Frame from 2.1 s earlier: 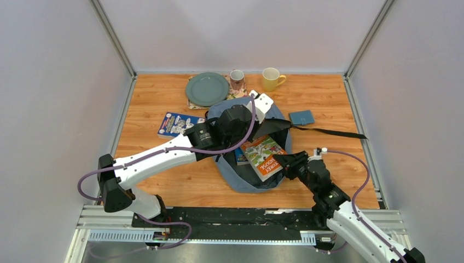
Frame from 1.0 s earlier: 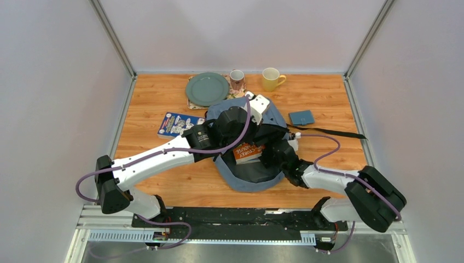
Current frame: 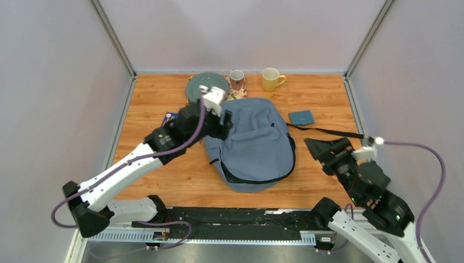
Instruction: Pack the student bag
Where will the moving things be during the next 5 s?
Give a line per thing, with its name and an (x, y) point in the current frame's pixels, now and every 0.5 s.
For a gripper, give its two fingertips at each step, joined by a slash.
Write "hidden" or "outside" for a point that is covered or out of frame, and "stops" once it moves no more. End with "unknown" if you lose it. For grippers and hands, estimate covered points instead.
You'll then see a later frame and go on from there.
blue illustrated book: (181, 127) (181, 127) (181, 127) (181, 127) (181, 127) (182, 128) (183, 129) (183, 129) (182, 127) (191, 120) (214, 118)
robot's left gripper: (217, 116)/(233, 124) (148, 121)/(160, 113) (152, 126)/(163, 117) (155, 126)/(165, 118) (161, 129)/(170, 121) (161, 131)/(169, 124) (162, 131)/(170, 124) (166, 127)/(169, 124) (166, 128)/(166, 128) (163, 114)/(163, 114) (190, 110)/(190, 110)
robot's right gripper: (305, 140)/(315, 150) (214, 123)/(231, 128) (180, 128)/(196, 132) (186, 129)/(201, 133) (186, 129)/(202, 134) (188, 130)/(205, 134) (191, 132)/(207, 135) (194, 134)/(205, 136) (188, 135)/(205, 138) (206, 130)/(223, 132) (234, 137)/(249, 138)

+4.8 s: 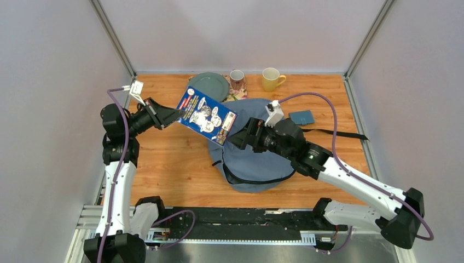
blue illustrated book: (207, 116) (230, 122) (236, 128) (260, 132) (326, 134) (342, 140) (343, 144) (340, 152) (307, 158) (275, 165) (262, 158)
robot's left gripper: (184, 111)/(184, 111) (205, 114)/(205, 114) (215, 121)/(215, 121) (213, 105)/(219, 109) (246, 152)/(256, 166) (268, 169)/(273, 187) (272, 177)/(272, 177) (272, 156)/(272, 156) (263, 123)/(263, 123) (264, 122)/(264, 122) (263, 126)/(263, 126)
robot's right gripper: (228, 138)/(243, 139) (244, 135)/(259, 134) (248, 143)/(260, 135) (265, 147)/(268, 145) (330, 147)/(334, 149) (339, 153)/(343, 156) (340, 157)/(344, 159) (339, 165)/(343, 167) (332, 178)/(334, 180) (279, 179)/(281, 181) (261, 156)/(261, 159)

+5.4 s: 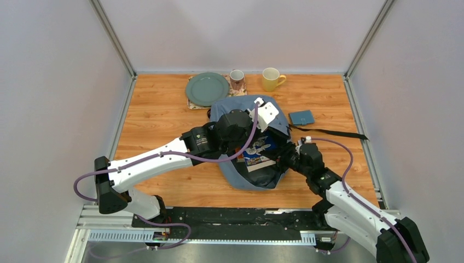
blue illustrated book: (258, 150) (253, 145) (250, 140) (249, 137) hidden hidden hidden hidden hidden hidden hidden
robot's left gripper: (263, 127)/(263, 127) (265, 131)/(265, 131) (265, 133)/(265, 133) (264, 133)/(264, 133) (261, 137)/(261, 137) (258, 141)/(258, 141) (241, 158)/(247, 165) (213, 146)/(230, 158) (191, 150)/(209, 155) (194, 157)/(210, 158) (188, 161)/(203, 160)
robot's right gripper: (260, 152)/(261, 156) (254, 143)/(255, 147) (253, 146)/(260, 156) (261, 150)/(262, 152) (257, 145)/(266, 155) (286, 154)/(300, 163) (292, 155)/(307, 164) (286, 164)/(301, 172) (289, 169)/(305, 181) (298, 168)/(311, 181) (290, 166)/(304, 178)

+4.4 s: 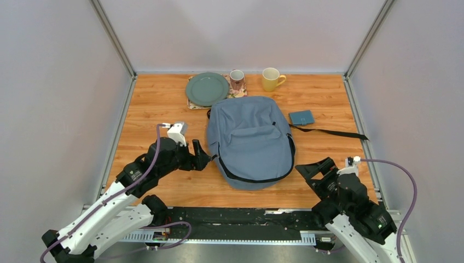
blue-grey backpack: (250, 142) (250, 142) (250, 142) (250, 142) (250, 142) (250, 143) (251, 144) (235, 148) (232, 147) stops
robot's left gripper: (194, 156)/(211, 157) (188, 161)/(203, 160) (191, 167)/(207, 169) (188, 153)/(207, 155) (202, 141)/(218, 139) (217, 137)/(227, 135) (222, 140)/(222, 140) (208, 160)/(208, 160) (202, 165)/(212, 162) (205, 167)/(212, 165) (210, 166)/(210, 166)
robot's right gripper: (297, 167)/(307, 180) (293, 164)/(307, 176) (292, 172)/(307, 184) (284, 172)/(300, 184) (274, 168)/(289, 180) (271, 167)/(286, 178) (269, 167)/(285, 179) (256, 157)/(273, 167) (263, 137)/(284, 142) (270, 163)/(287, 170) (252, 185)/(268, 187)

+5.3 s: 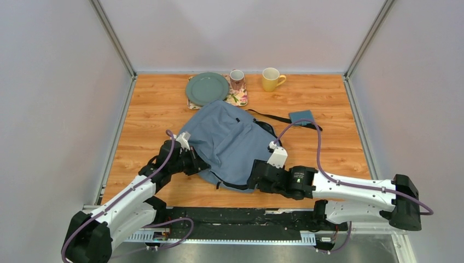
robot's right gripper: (248, 182)/(264, 184) (253, 174)/(271, 180) (273, 158)/(287, 167) (273, 162)/(274, 162) (261, 148)/(261, 149) (262, 158)/(263, 158) (279, 152)/(294, 159) (269, 151)/(285, 158) (279, 149)/(279, 149) (285, 151)/(285, 151) (283, 143)/(283, 143)

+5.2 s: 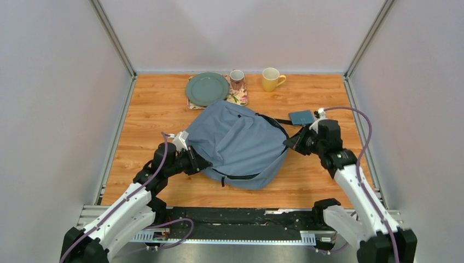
robot's right gripper: (285, 142)/(285, 142) (287, 141)/(289, 141) (292, 143)/(301, 147) (273, 161)/(285, 163) (236, 181)/(249, 179) (222, 189)/(231, 189) (216, 185)/(225, 185) (216, 179)/(225, 180) (222, 181)/(224, 181) (228, 182)/(228, 182) (228, 186)/(228, 186)

